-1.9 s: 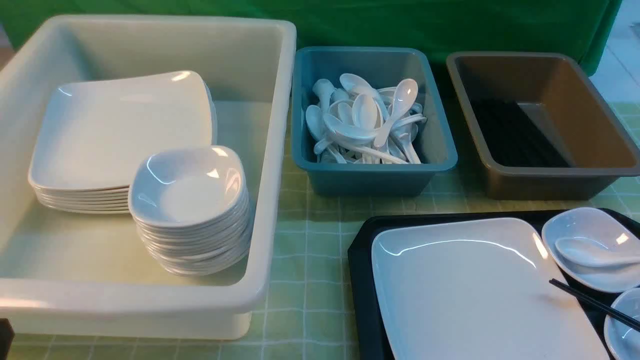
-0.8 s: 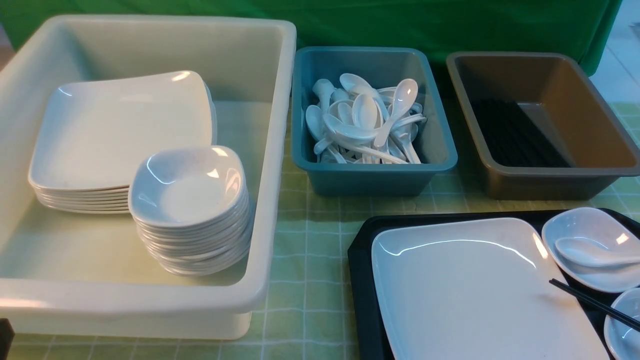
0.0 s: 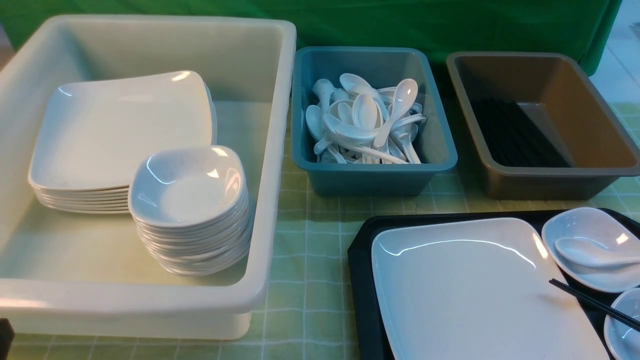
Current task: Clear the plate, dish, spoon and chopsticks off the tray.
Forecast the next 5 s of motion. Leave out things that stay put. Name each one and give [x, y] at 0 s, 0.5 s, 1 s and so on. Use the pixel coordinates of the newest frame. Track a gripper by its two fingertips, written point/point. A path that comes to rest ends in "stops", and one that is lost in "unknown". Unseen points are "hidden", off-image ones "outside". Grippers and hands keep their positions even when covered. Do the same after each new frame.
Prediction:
black chopsticks: [603, 307] [603, 307] [603, 307] [603, 307] [605, 308] [613, 200] [602, 96] [516, 116] [516, 132] stops
robot's right gripper: outside outside outside outside outside outside [578, 82]/[587, 80] [512, 97]/[534, 97] outside outside outside

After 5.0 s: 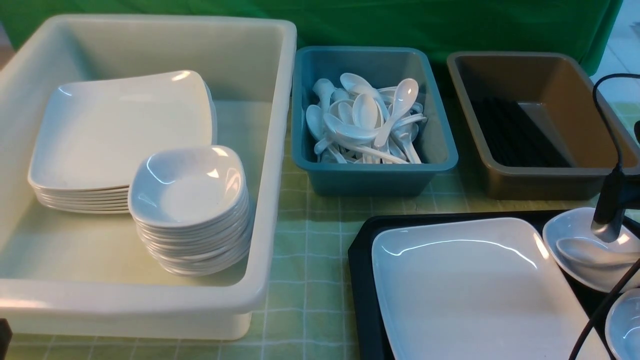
white soup spoon: [597, 254] [601, 228] [600, 168] [461, 53] [380, 96] [369, 116] stops
small white dish: [595, 250] [593, 249] [592, 248] [592, 248] [592, 248] [592, 248] [592, 248] [592, 248] [592, 248] [594, 250] [617, 216]
robot's right gripper: outside outside outside [493, 114]/[500, 109] [402, 121]/[422, 118] [489, 70]/[490, 70] outside [623, 247]/outside [610, 258]/[638, 256] [614, 261]/[631, 260] outside

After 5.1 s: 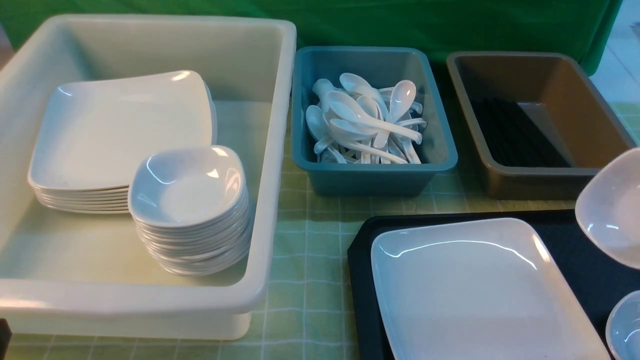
small white dish: [622, 208] [350, 116] [199, 119] [176, 169] [183, 184] stops
small white dish: [633, 330] [633, 330] [633, 330] [633, 330] [633, 330] [633, 330] [633, 330] [633, 330] [628, 331] [627, 308] [634, 241]
robot's right gripper: outside [427, 67]/[430, 68] [235, 136]/[238, 137] [218, 167]/[226, 171] [190, 166]/[234, 182] [283, 150]/[321, 151] outside outside [639, 321]/outside outside outside

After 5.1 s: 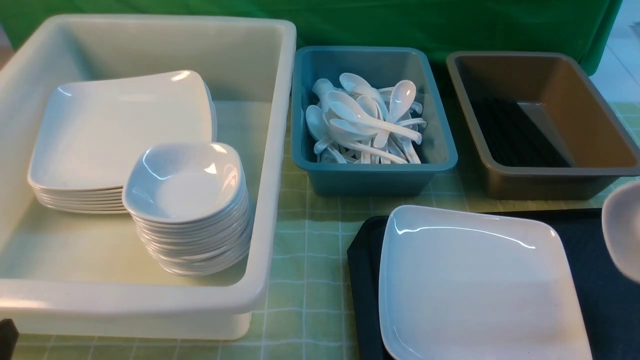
small white dish: [635, 232] [458, 156] [226, 166] [181, 161] [189, 163] [184, 176] stops
robot's left gripper: outside/[8, 318] outside/[8, 318] outside/[9, 318] outside/[10, 318] outside/[11, 318] outside/[12, 318] outside/[13, 318] outside/[13, 318] [21, 314]/[32, 304] [12, 269]/[10, 261] [141, 153]/[141, 153]
robot's right gripper: outside [435, 75]/[436, 74] [221, 145]/[223, 144] [227, 147]/[229, 146] [236, 150]/[245, 145] [223, 113]/[240, 103] outside [522, 70]/[523, 69] outside outside outside

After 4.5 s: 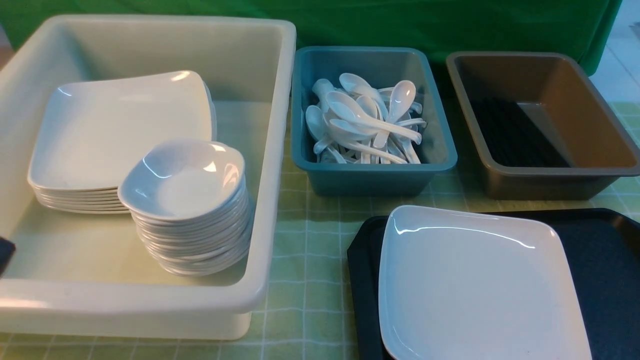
large white square plate: [480, 290] [480, 290] [480, 290] [480, 290] [485, 295] [499, 312] [499, 312] [500, 312] [507, 315] [527, 322] [556, 314]
robot's left gripper: outside [156, 155]/[156, 155] [354, 288]/[369, 291] [399, 230]/[427, 241] [397, 236]/[424, 245] [408, 259]/[436, 266] [396, 260]/[427, 267] [389, 299]/[420, 306] [402, 347]/[433, 355] outside outside

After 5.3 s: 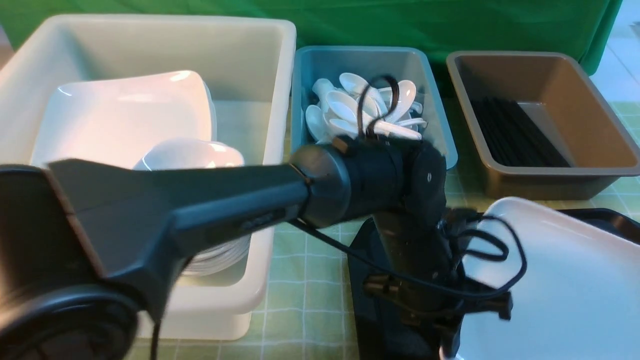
large white square plate: [560, 306] [556, 311] [565, 306] [541, 293] [532, 286] [520, 257] [508, 228] [472, 108] [235, 8] [95, 45] [85, 55]
robot's left gripper: [445, 343]/[451, 344] [466, 298]/[469, 299] [477, 269]/[480, 269] [454, 236]/[456, 236] [455, 228]/[457, 228] [444, 198]/[447, 198] [422, 148]/[424, 148] [356, 41]/[359, 39] outside outside outside

